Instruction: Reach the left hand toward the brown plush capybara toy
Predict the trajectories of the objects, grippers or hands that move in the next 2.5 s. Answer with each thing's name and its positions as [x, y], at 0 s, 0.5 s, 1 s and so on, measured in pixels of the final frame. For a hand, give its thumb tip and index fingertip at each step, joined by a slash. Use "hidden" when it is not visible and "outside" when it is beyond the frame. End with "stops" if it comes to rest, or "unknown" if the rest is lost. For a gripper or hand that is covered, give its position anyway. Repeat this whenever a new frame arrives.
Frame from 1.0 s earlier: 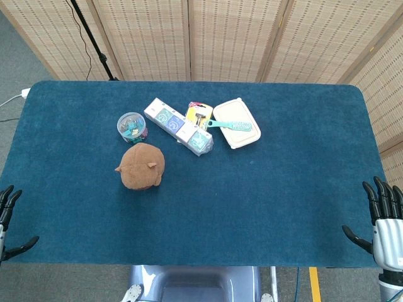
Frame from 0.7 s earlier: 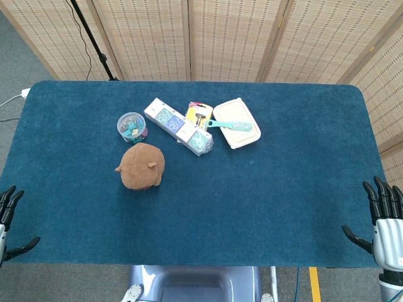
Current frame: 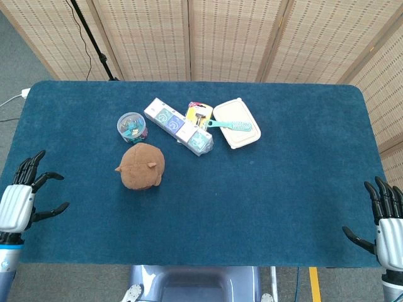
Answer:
left robot hand: [69, 203]/[63, 178] [96, 177]/[95, 164] [112, 174]/[112, 161] [120, 172]/[119, 163] stops

